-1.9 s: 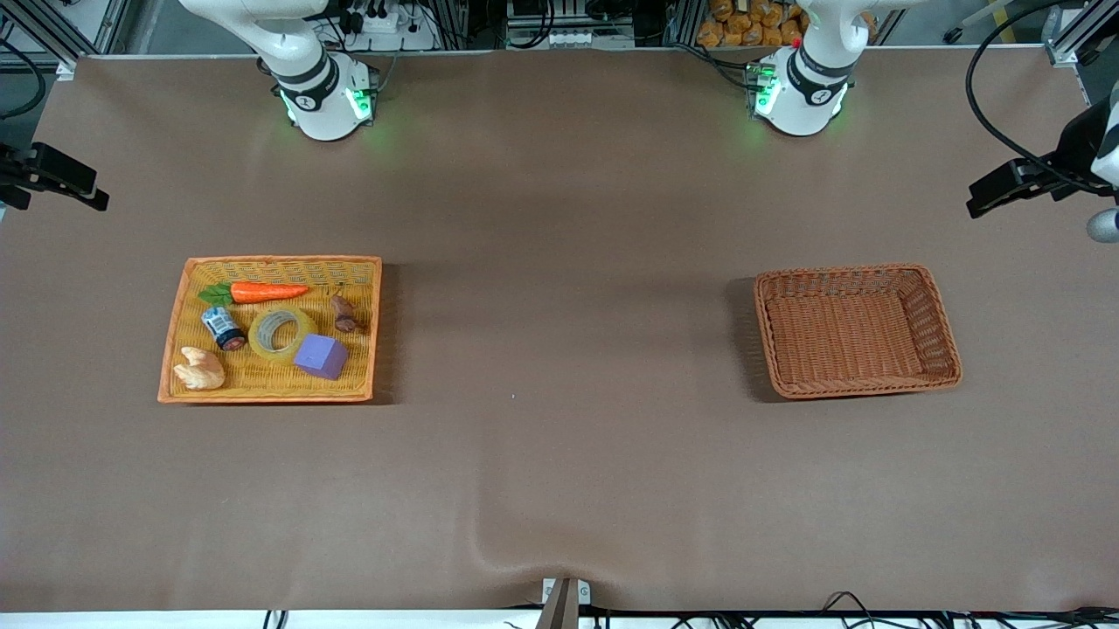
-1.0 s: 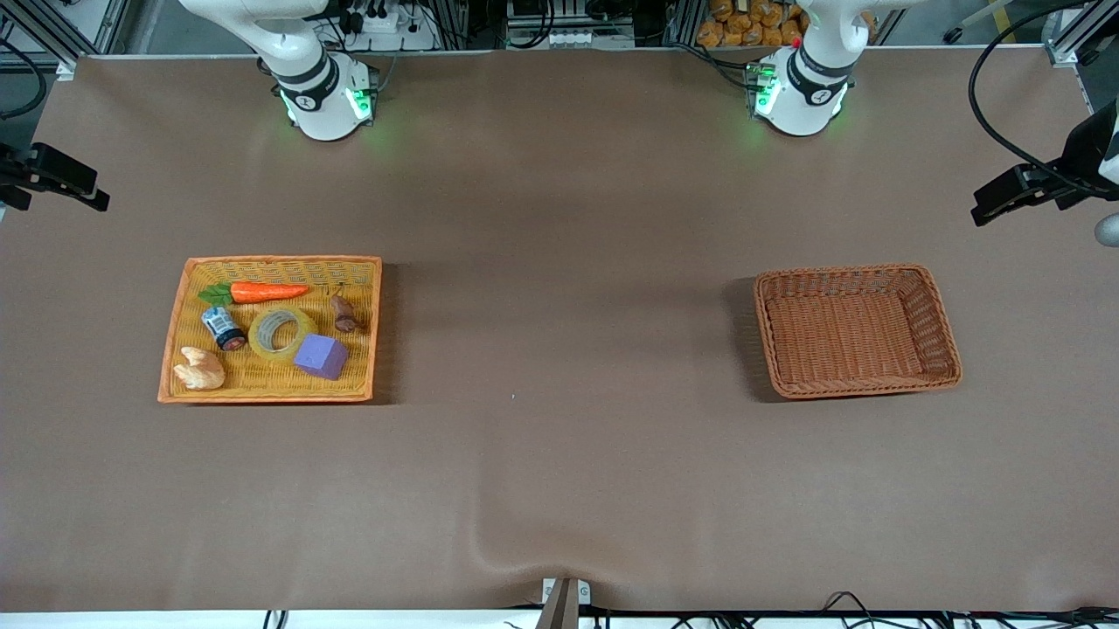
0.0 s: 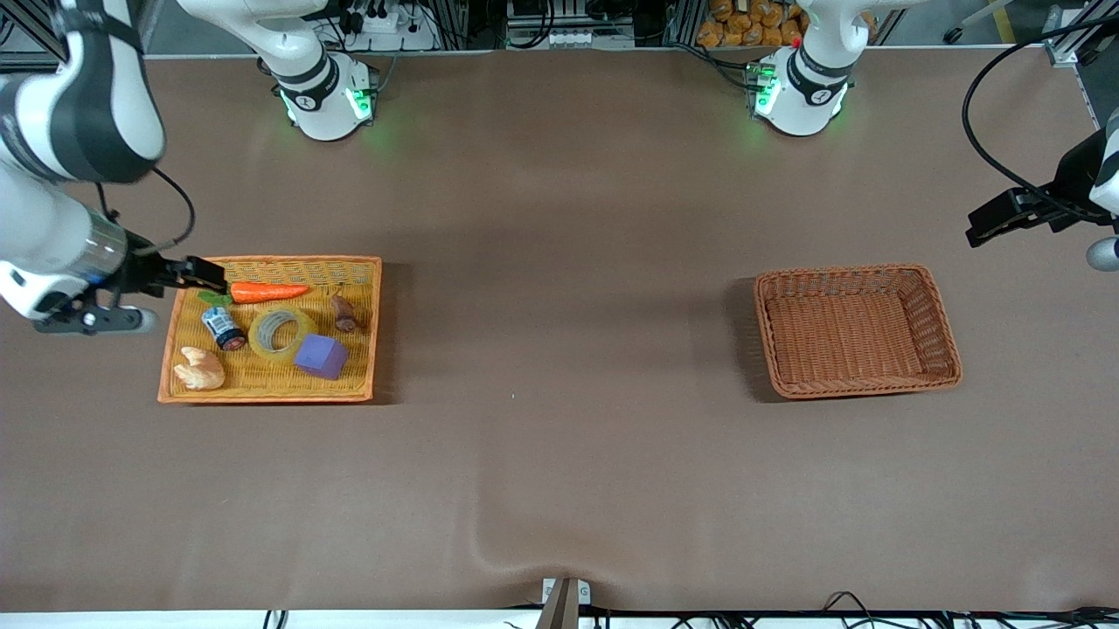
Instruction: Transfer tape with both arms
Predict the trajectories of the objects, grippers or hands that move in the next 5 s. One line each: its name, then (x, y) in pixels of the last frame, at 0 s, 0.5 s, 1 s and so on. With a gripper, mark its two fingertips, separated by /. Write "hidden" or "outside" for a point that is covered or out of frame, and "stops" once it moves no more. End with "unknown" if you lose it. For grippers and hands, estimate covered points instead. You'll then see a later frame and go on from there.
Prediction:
yellow tape roll: (282, 334) (282, 334) (282, 334) (282, 334) (282, 334) (340, 325) (414, 314) (487, 303) (567, 303) (582, 305) (581, 306)
robot's left gripper: (973, 240)/(1047, 225) (967, 249)/(1041, 235) (973, 253)/(1045, 239) (981, 254)/(1054, 239) (981, 254)/(1054, 239) (981, 254)/(1053, 239) (990, 254)/(1061, 238) (972, 254)/(1043, 239) (962, 254)/(1033, 241) (952, 261)/(1021, 248) (892, 275)/(959, 269)
robot's right gripper: (162, 291)/(220, 288) (234, 326)/(282, 324) (261, 328)/(306, 327) (274, 329)/(312, 328) (295, 329)/(308, 328) (289, 322)/(300, 321) (292, 309)/(304, 307) (465, 287)/(478, 286) (602, 295)/(614, 295) (599, 305)/(610, 306) (586, 309)/(624, 313)

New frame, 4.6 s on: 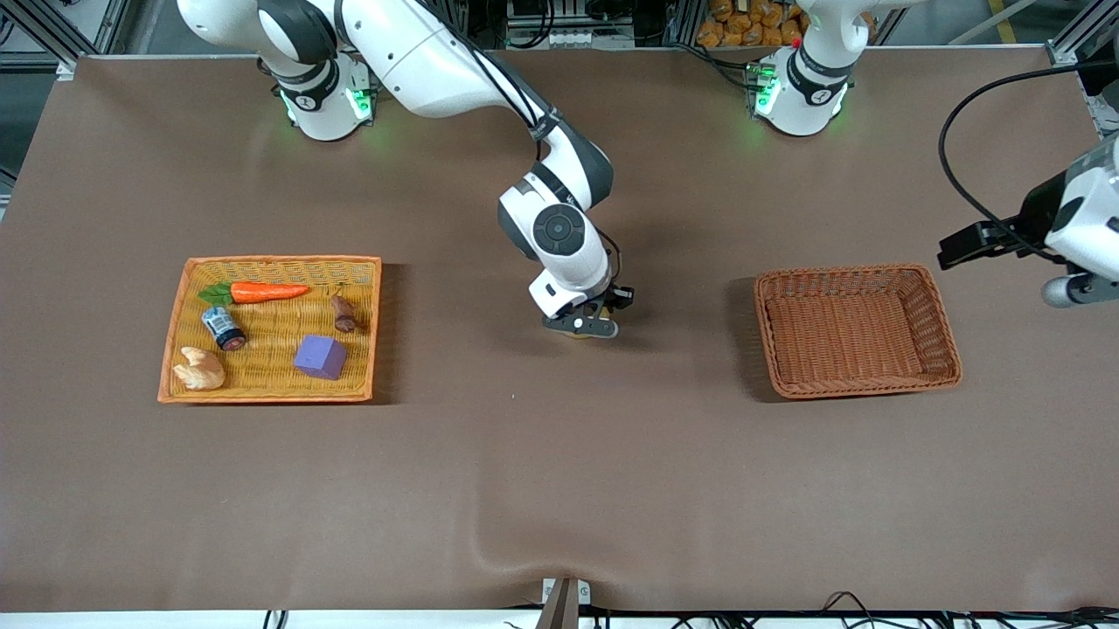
yellow tape roll: (581, 306) (581, 306) (581, 306) (581, 306) (581, 306) (632, 302) (686, 298) (745, 292) (892, 290) (880, 310) (859, 328)
robot's left gripper: (944, 263)/(1013, 251) (863, 283)/(930, 279) (749, 311)/(811, 312) (633, 307)/(686, 306) (586, 310)/(633, 306) (590, 312)/(620, 310) (618, 311)/(629, 310) (772, 291)/(786, 291) (925, 292)/(937, 293) (898, 316)/(909, 317) (880, 330)/(892, 331)
robot's right gripper: (597, 307)/(610, 308) (585, 308)/(630, 312) (505, 316)/(561, 319) (334, 309)/(395, 308) (181, 255)/(247, 248) (48, 277)/(117, 269) (25, 232)/(97, 234) (29, 216)/(99, 221) (28, 224)/(99, 229) (35, 227)/(105, 232) (41, 229)/(111, 232)

